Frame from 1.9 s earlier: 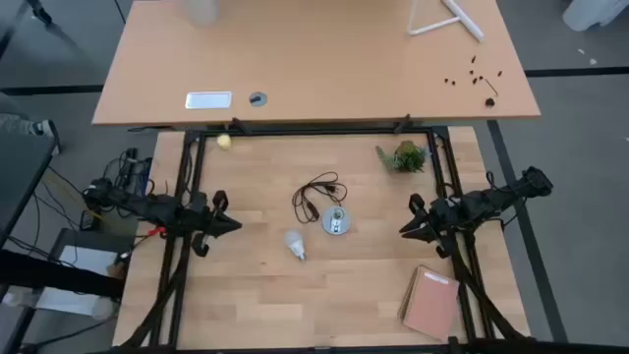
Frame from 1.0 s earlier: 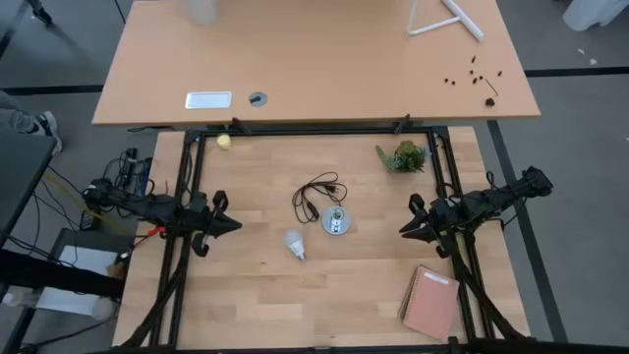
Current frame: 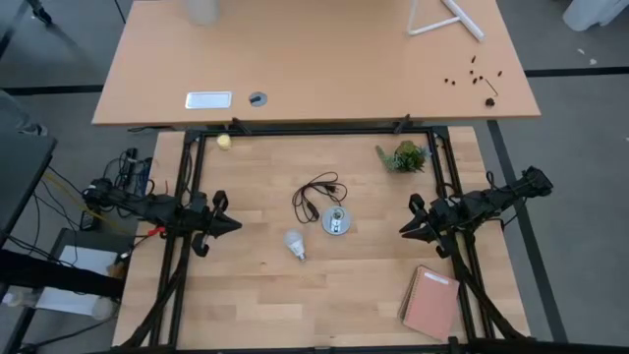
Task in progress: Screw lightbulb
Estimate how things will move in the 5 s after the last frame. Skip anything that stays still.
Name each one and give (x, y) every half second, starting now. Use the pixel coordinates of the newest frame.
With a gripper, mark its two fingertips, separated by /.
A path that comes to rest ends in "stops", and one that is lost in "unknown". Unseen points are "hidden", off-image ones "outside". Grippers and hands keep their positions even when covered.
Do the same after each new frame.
robot's left gripper: (241, 226)/(241, 227) (240, 220)/(239, 221) (240, 212)/(239, 213) (239, 209)/(238, 211) (264, 216)/(263, 228) (281, 250)/(279, 261) (275, 271)/(275, 281) (282, 267)/(281, 278) (294, 237)/(292, 256) (296, 231)/(288, 247) (301, 220)/(292, 238)
robot's right gripper: (402, 235)/(400, 231) (402, 235)/(400, 231) (408, 228)/(406, 223) (406, 225)/(403, 222) (382, 229)/(380, 224) (346, 247)/(345, 240) (327, 262)/(326, 251) (328, 264)/(328, 251) (336, 262)/(335, 249) (338, 265)/(336, 250) (335, 263)/(332, 245)

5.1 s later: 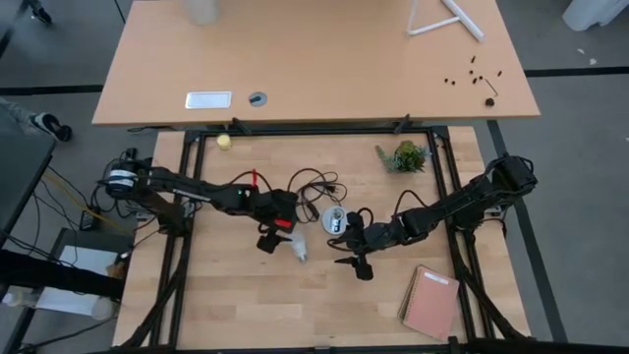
white light bulb: (298, 246) (316, 256) (311, 273) (313, 287) (316, 288) (322, 285) (328, 282) (329, 280) (331, 276) (338, 262) (345, 249)
robot's left gripper: (300, 223)/(292, 241) (297, 236)/(290, 253) (301, 264)/(298, 283) (314, 272)/(312, 291) (319, 275)/(318, 294) (322, 275)/(321, 294) (324, 268)/(323, 288) (320, 268)/(318, 285) (320, 269)/(319, 280) (326, 258)/(327, 269) (338, 251)/(339, 262)
robot's right gripper: (334, 262)/(332, 244) (335, 260)/(333, 242) (339, 268)/(337, 251) (340, 281)/(338, 264) (342, 286)/(341, 269) (346, 282)/(347, 266) (341, 284)/(342, 267) (333, 273)/(335, 257) (336, 273)/(338, 257) (348, 261)/(350, 245) (361, 248)/(364, 232)

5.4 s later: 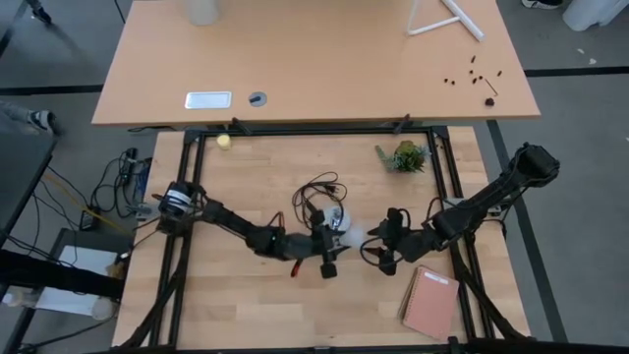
white light bulb: (351, 238) (348, 230) (343, 225) (340, 221) (337, 214) stops
robot's left gripper: (350, 233)/(352, 244) (347, 222)/(349, 233) (346, 220)/(349, 231) (343, 212)/(346, 223) (341, 209)/(343, 220) (341, 205)/(343, 215) (340, 206)/(342, 216) stops
robot's right gripper: (363, 248)/(366, 233) (359, 238)/(362, 222) (353, 239)/(354, 222) (350, 232)/(351, 215) (348, 226)/(350, 210) (347, 223)/(349, 207) (340, 223)/(343, 207) (341, 224)/(344, 208) (343, 225)/(345, 210) stops

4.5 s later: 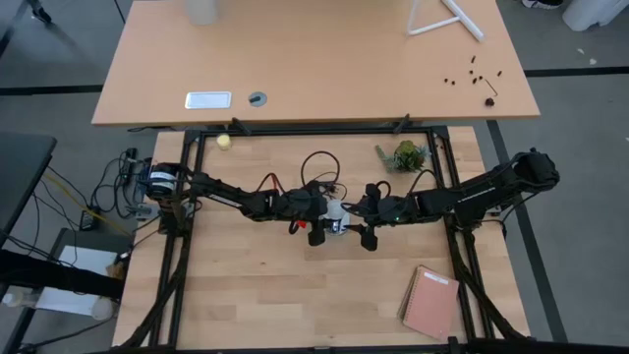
robot's left gripper: (338, 208)/(339, 219) (337, 209)/(339, 219) (336, 209)/(338, 219) (335, 210)/(337, 223) (335, 208)/(337, 222) (337, 206)/(338, 220) (336, 208)/(337, 222) (330, 204)/(332, 224) (325, 205)/(326, 225) (317, 192)/(318, 214) (325, 193)/(323, 214)

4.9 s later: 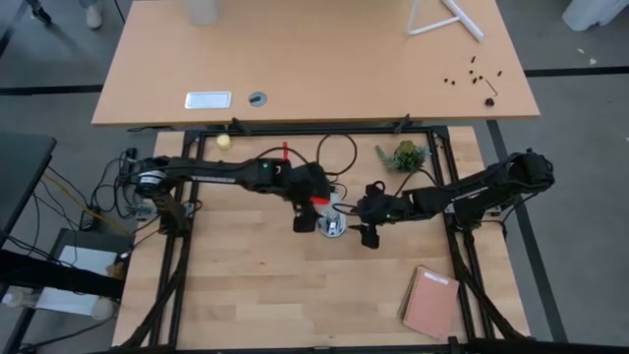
robot's left gripper: (324, 195)/(323, 216) (326, 186)/(324, 205) (328, 202)/(324, 221) (320, 201)/(318, 221) (315, 215)/(314, 232) (318, 218)/(320, 235) (324, 216)/(327, 235) (330, 212)/(334, 233) (337, 213)/(341, 228) stops
robot's right gripper: (348, 227)/(350, 212) (348, 227)/(351, 212) (348, 226)/(351, 211) (352, 226)/(354, 211) (357, 223)/(359, 207) (358, 219)/(359, 198) (348, 218)/(346, 192) (346, 217)/(343, 191) (344, 220)/(340, 196) (339, 222)/(336, 201) (337, 222)/(334, 203)

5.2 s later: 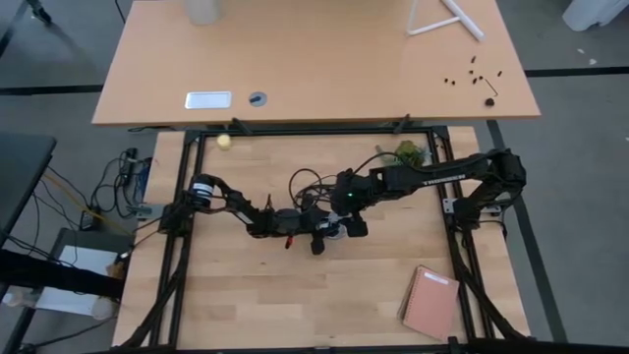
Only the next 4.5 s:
round lamp socket: (333, 225) (333, 227) (334, 237) stops
robot's left gripper: (337, 215)/(340, 225) (338, 217)/(340, 228) (344, 229)/(344, 240) stops
robot's right gripper: (336, 222)/(333, 204) (335, 219)/(331, 200) (341, 234)/(334, 217) (341, 237)/(336, 219) (340, 240)/(334, 222) (338, 244)/(333, 226) (340, 242)/(336, 225) (338, 237)/(335, 220) (330, 240)/(327, 221) (332, 240)/(328, 218)

